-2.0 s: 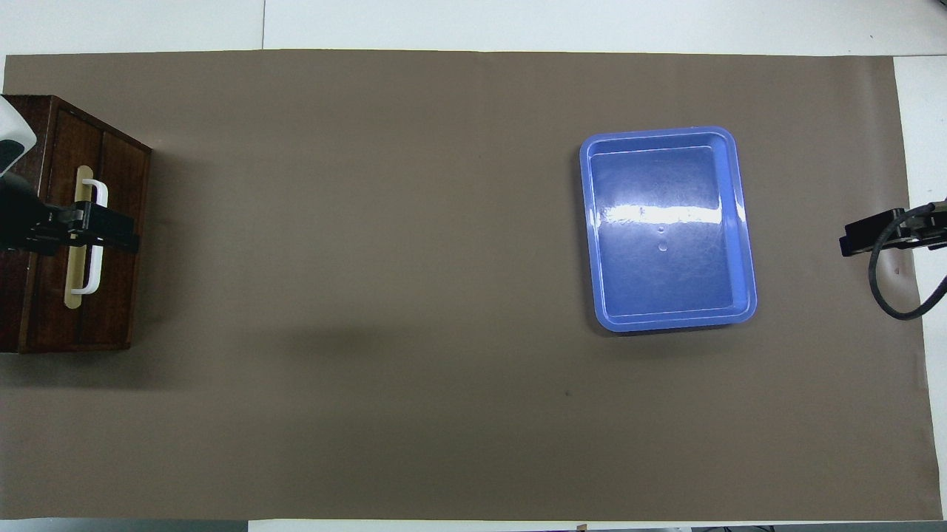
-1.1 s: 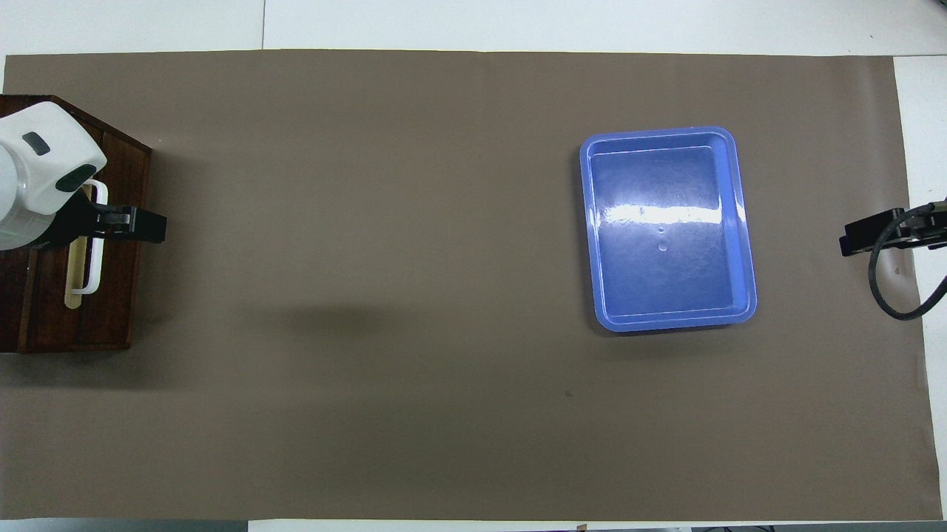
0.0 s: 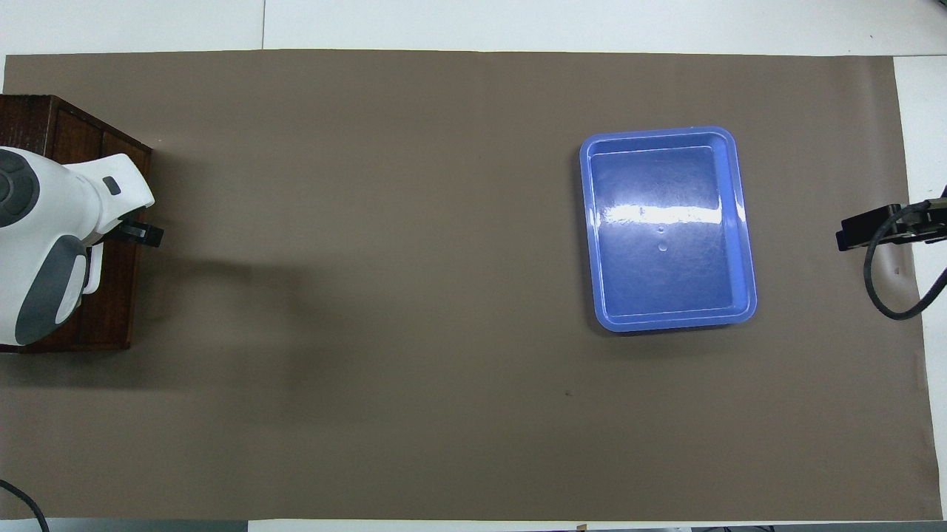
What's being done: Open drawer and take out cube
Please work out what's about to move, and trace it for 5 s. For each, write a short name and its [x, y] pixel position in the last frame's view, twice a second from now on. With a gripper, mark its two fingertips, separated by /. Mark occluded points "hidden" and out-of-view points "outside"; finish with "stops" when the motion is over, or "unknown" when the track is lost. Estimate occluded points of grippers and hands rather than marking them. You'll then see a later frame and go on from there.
wooden drawer with white handle: [62, 233] [62, 233] [104, 231] stops
yellow cube: hidden hidden hidden hidden [111, 269] [111, 269] [111, 269] [111, 269] [111, 269] [110, 266] [94, 237]
robot's left gripper: [141, 231]/[73, 214] [166, 233]/[100, 219] [249, 234]/[187, 221] [254, 235]/[191, 223] [221, 187]/[148, 197] [123, 195]/[59, 236] [89, 200]/[63, 263] [71, 231]/[73, 293] [87, 240]/[97, 298] [93, 253]/[100, 286] [72, 220]/[78, 258]
robot's right gripper: [926, 233]/[845, 240] [928, 233]/[847, 240] [924, 234]/[843, 241] [918, 232]/[837, 240] [918, 232]/[837, 240] [917, 232]/[837, 240] [908, 240]/[828, 244] [866, 264]/[790, 253] [808, 288]/[742, 256] [686, 303]/[639, 252] [580, 316]/[550, 257]

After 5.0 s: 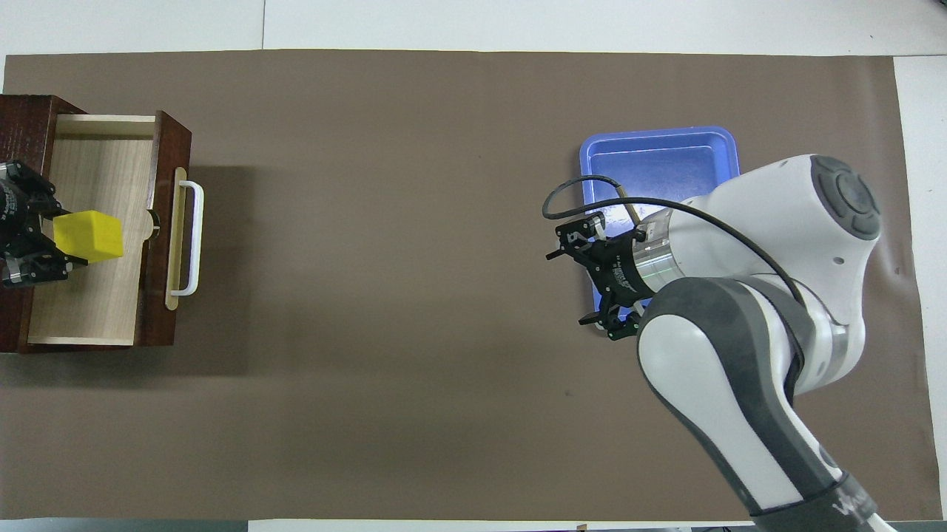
yellow cube: [87, 236] [246, 240] [351, 265] [411, 282] [423, 290] [425, 295] [428, 300] [429, 301] [429, 301] [428, 299] [429, 293]
robot's left gripper: [70, 221]/[76, 260] [225, 224]/[232, 262] [351, 260]/[361, 296] [388, 264]/[399, 301] [401, 278]/[411, 314] [401, 280]/[410, 317] [405, 287]/[414, 323] [405, 287]/[414, 323] [405, 286]/[414, 323] [403, 283]/[412, 319] [401, 279]/[412, 322]
robot's right gripper: [584, 315]/[553, 256] [504, 321]/[488, 258] [479, 321]/[472, 256] [458, 338]/[450, 275] [448, 346]/[439, 284] [448, 339]/[438, 277] [449, 318]/[441, 254] [438, 329]/[428, 266] [440, 326]/[430, 265] [433, 317]/[427, 281] [433, 315]/[427, 278]

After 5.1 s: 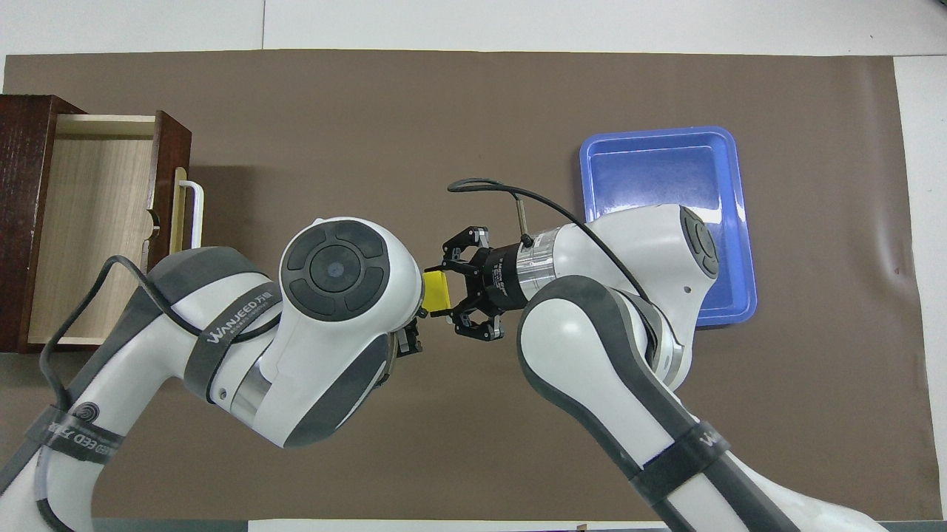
wooden drawer with white handle: [109, 231] [109, 231] [106, 229] [93, 226] [68, 231] stops
yellow cube: [429, 291] [492, 238] [614, 204] [652, 209] [654, 216] [652, 223] stops
robot's left gripper: [395, 271]/[409, 324] [295, 220]/[310, 281] [170, 189]/[177, 249] [134, 181]/[136, 241] [84, 189]/[84, 249] [71, 192]/[69, 252] [90, 198]/[78, 257] [124, 213]/[87, 270] [173, 248]/[103, 272] [186, 262]/[114, 266] [190, 262]/[118, 263]
robot's right gripper: [434, 311]/[429, 274] [500, 255]/[499, 219] [623, 222]/[624, 189] [654, 226]/[656, 196] [651, 234]/[653, 205] [650, 240]/[651, 210] [655, 254]/[652, 203] [675, 249]/[662, 195] [749, 244]/[710, 191] [813, 232]/[748, 208] [899, 237]/[817, 244]

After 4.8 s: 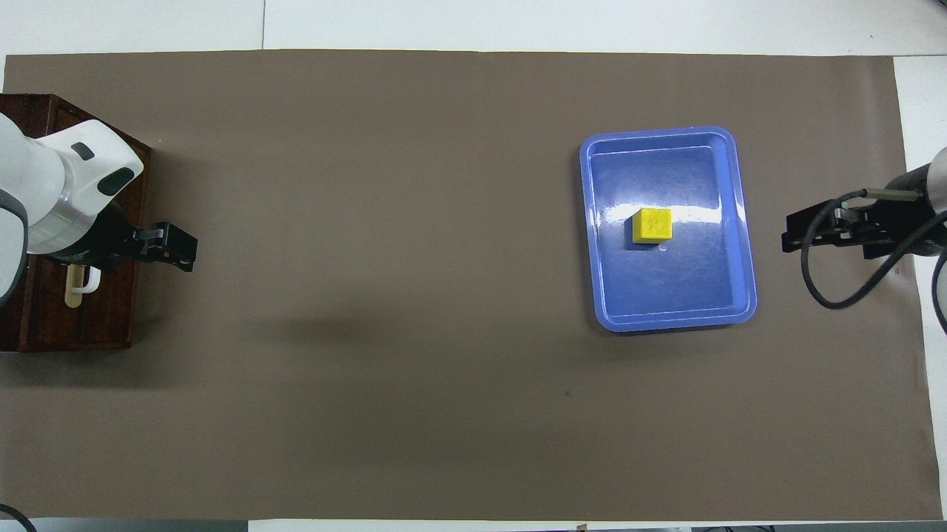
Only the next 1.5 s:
robot's left gripper: [186, 261]/[114, 264] [189, 261]/[117, 261] [172, 265]/[96, 264] [140, 265]/[62, 263]
robot's right gripper: [865, 248]/[789, 242] [901, 235]/[820, 242] [882, 236]/[806, 243] [891, 237]/[813, 243]

